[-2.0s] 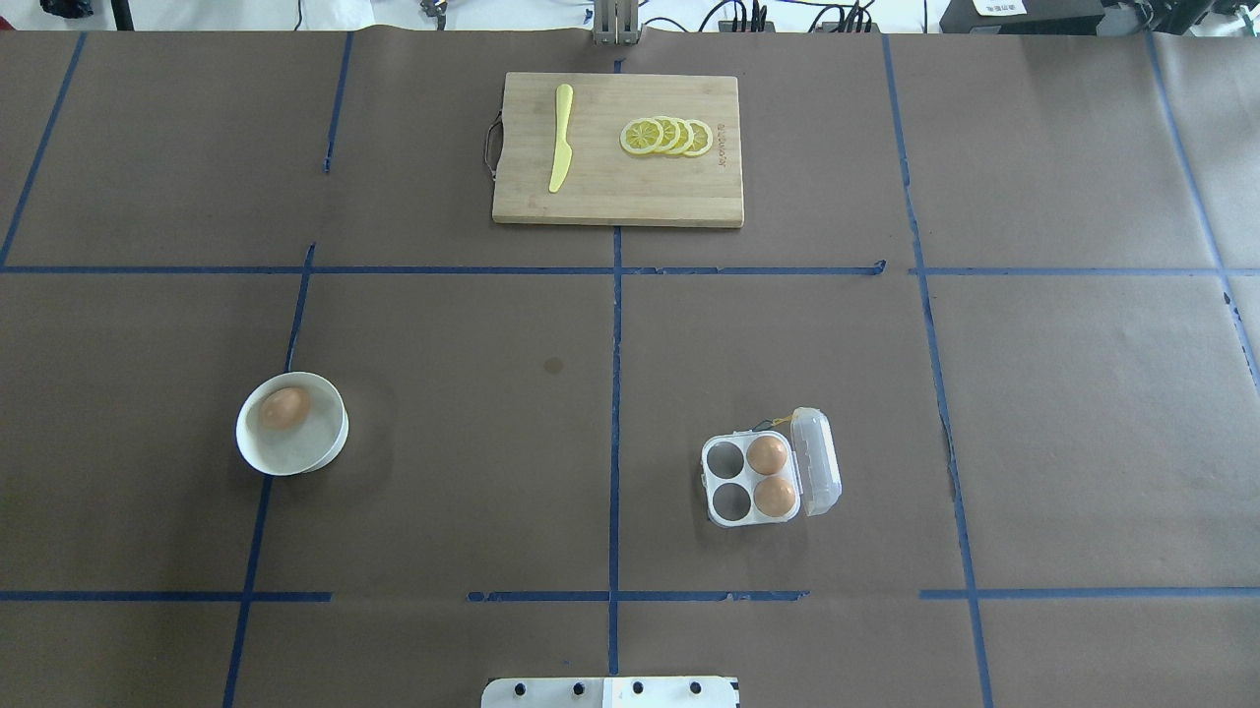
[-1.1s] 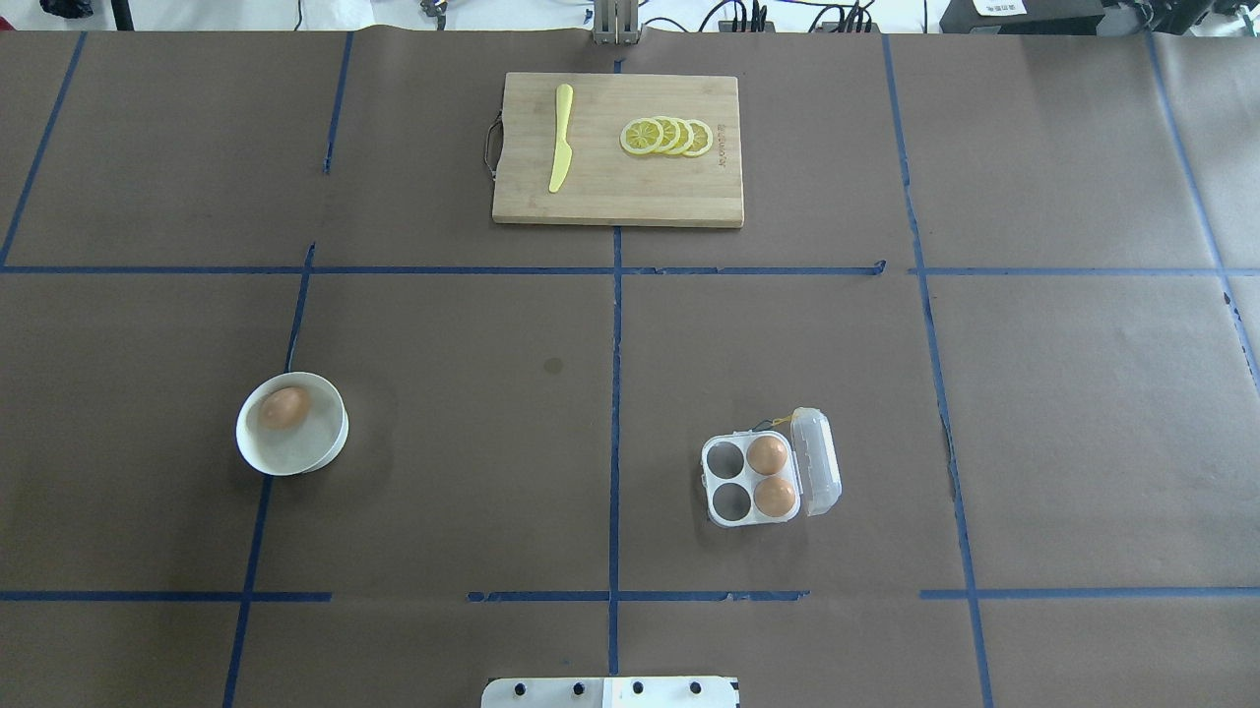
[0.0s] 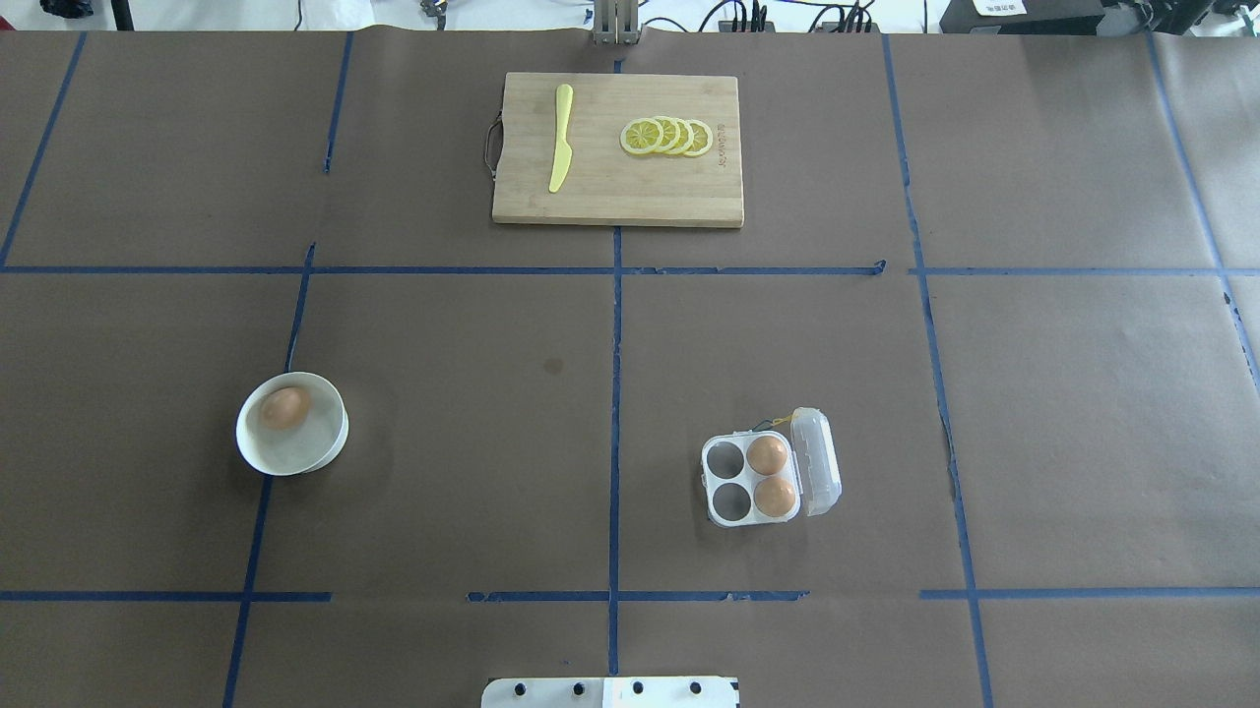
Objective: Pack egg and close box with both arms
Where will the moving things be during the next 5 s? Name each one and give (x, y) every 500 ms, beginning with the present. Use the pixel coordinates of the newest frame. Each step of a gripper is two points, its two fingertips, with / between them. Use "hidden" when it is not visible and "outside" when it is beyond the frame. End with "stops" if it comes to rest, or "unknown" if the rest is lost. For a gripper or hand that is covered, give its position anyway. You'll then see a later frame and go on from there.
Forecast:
brown egg: (286, 407) (286, 407) (286, 407) (286, 407) (286, 407) (288, 405) (291, 403) (298, 403) (309, 401) stops
robot's left gripper: outside outside/(3, 223) (103, 274)/(154, 306) (207, 357)/(252, 381) (253, 398)/(288, 418) (281, 403)/(314, 423) (280, 404)/(314, 425) (281, 402)/(319, 424) (292, 398)/(331, 421) (300, 397)/(339, 419) (307, 395)/(341, 416)

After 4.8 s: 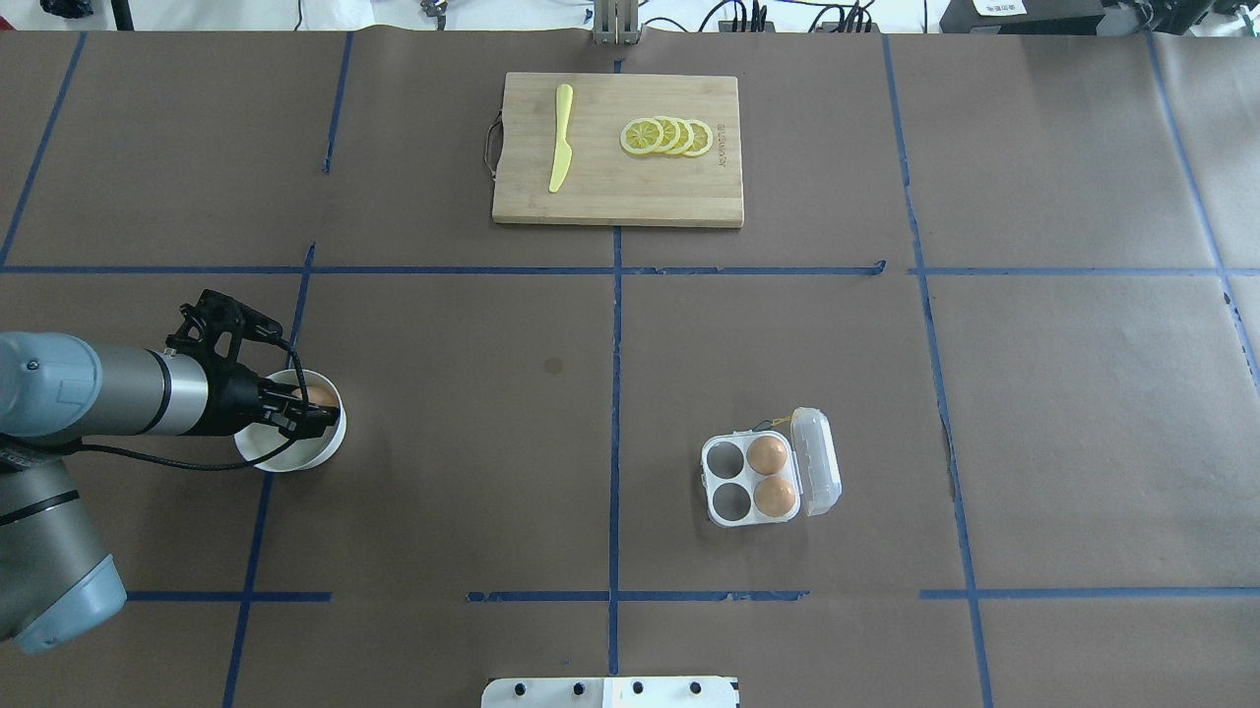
brown egg: (313, 399) (311, 399) (335, 369) (362, 336) (528, 332) (651, 392) (721, 444) (740, 469) (748, 473) (753, 476) (746, 483)
robot's left gripper: (305, 397)/(341, 417) (300, 392)/(334, 414) (279, 372)/(313, 396) (352, 334)/(383, 342) (542, 338)/(575, 330) (678, 391)/(717, 385) (711, 446)/(752, 444) (734, 475)/(777, 474) (744, 487)/(791, 488) (741, 484)/(792, 487) (722, 467)/(786, 474)

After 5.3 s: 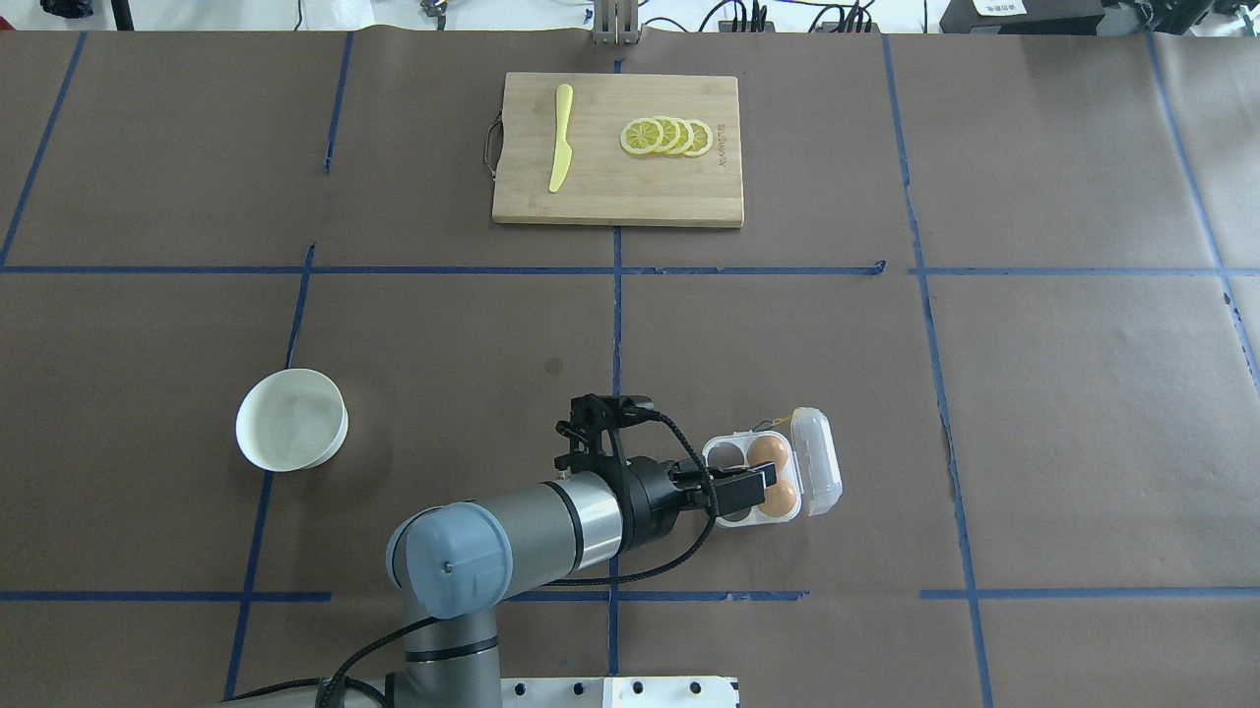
robot's left gripper: (701, 455)/(765, 463) (635, 410)/(692, 419) (497, 305)/(560, 318) (228, 174)/(300, 207) outside/(9, 217) outside outside outside outside stops
robot's right gripper: outside outside outside outside outside outside (1127, 282)/(1153, 283) (1006, 356)/(1006, 356) (836, 408)/(836, 408) (762, 443)/(762, 443) (796, 407)/(815, 411)

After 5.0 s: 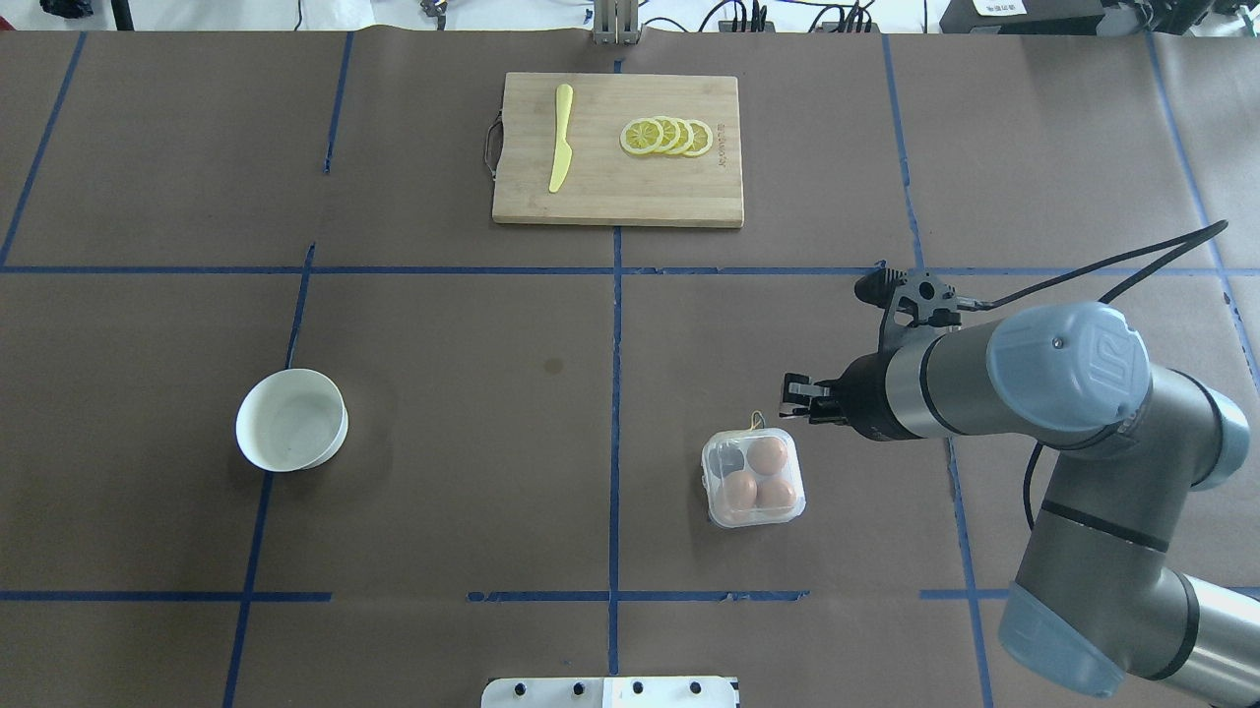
robot's right gripper: (801, 401)/(827, 406) (927, 319)/(1011, 313) (1199, 285)/outside outside outside outside outside outside outside stops

